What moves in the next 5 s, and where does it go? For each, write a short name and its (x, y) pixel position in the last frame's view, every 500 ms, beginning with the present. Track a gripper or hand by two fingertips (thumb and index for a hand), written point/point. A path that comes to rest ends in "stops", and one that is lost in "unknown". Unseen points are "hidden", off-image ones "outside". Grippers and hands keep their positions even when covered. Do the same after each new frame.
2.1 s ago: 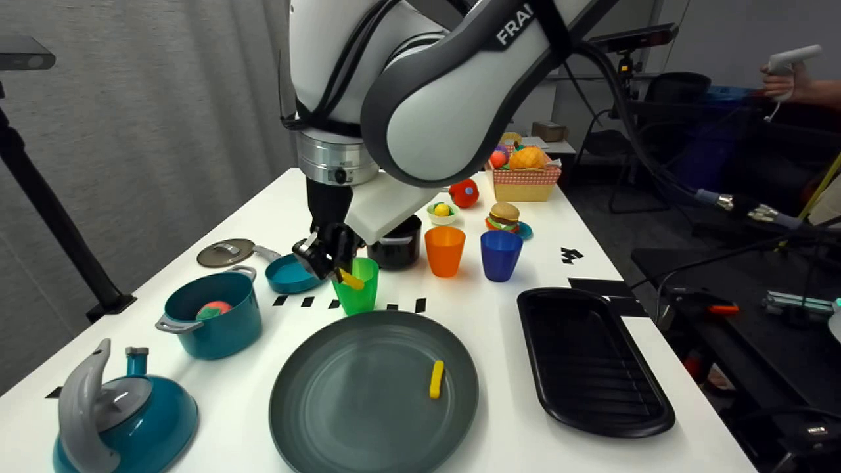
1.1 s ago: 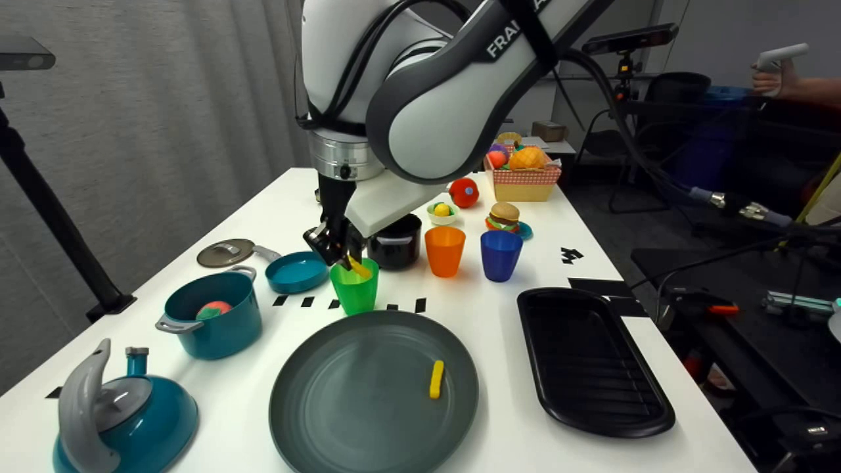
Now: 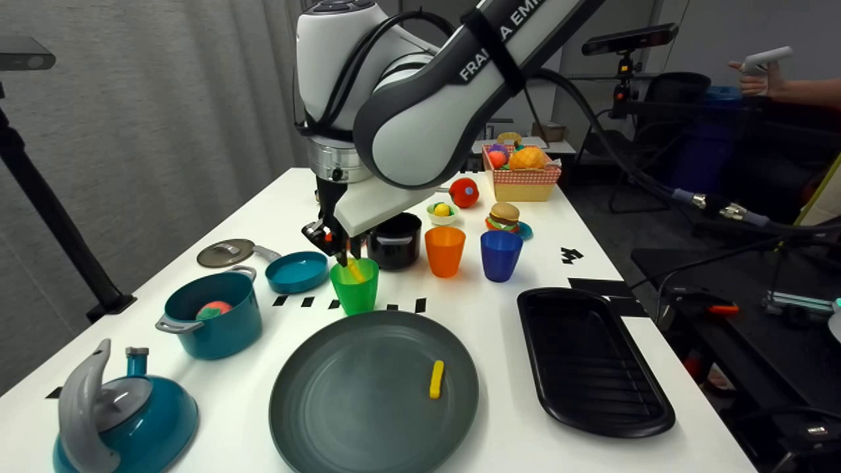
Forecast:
white VR controller: (762, 66) (776, 61) (810, 66) hidden hidden hidden hidden hidden hidden hidden hidden
human hand: (749, 62)/(732, 66) (763, 56)/(748, 60) (796, 60)/(782, 65) outside outside outside outside outside outside outside outside
gripper: (356, 255)/(344, 261) (363, 245)/(326, 265) (352, 246)/(304, 273) (354, 279)/(304, 318) (391, 305)/(349, 351) (426, 325)/(390, 374) (444, 319)/(405, 361) (447, 325)/(401, 363) (455, 348)/(404, 387) (459, 363)/(406, 399) (442, 376)/(407, 399)

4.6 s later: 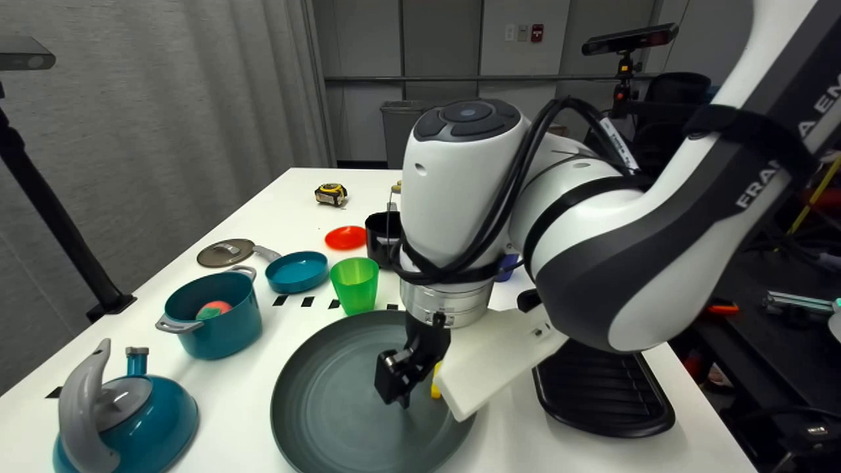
yellow toy fry: (438, 378) hidden hidden (390, 338) (373, 312) (357, 280) (355, 266) (355, 263) hidden hidden hidden
white VR controller: hidden hidden hidden (811, 76) (798, 73) (784, 70) (776, 70) (769, 70) (772, 67) (781, 62) hidden
human hand: outside outside outside (807, 79)/(788, 91) (787, 68)/(772, 74) (774, 64)/(759, 68) (765, 65)/(751, 70) (758, 65)/(744, 69) (760, 60)/(744, 61) (767, 55)/(752, 56) outside
gripper: (458, 364)/(405, 400) (437, 379)/(408, 397) (420, 380)/(412, 385) (402, 349)/(393, 353) (370, 310)/(361, 313) (359, 277)/(350, 280) (358, 266)/(349, 268) (359, 262)/(351, 264) (368, 257)/(336, 266) (369, 248)/(314, 262) (351, 235)/(295, 255)

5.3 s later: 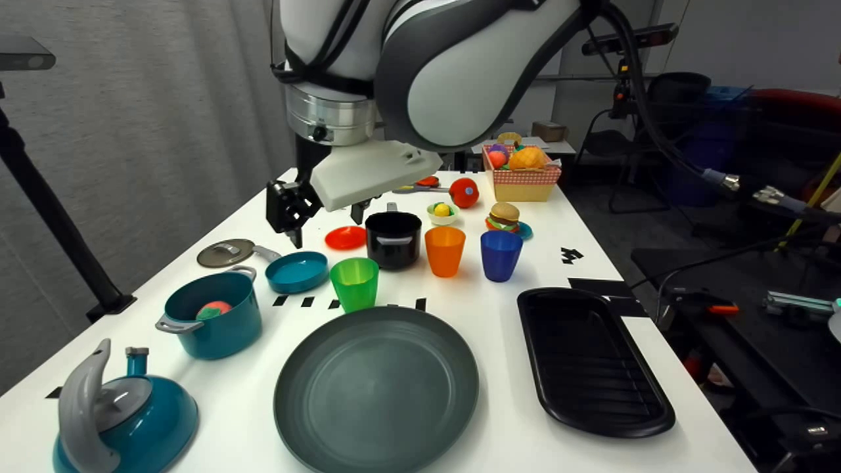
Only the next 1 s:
gripper: (354, 220)/(299, 242) (383, 209)/(336, 233) (402, 199)/(358, 222)

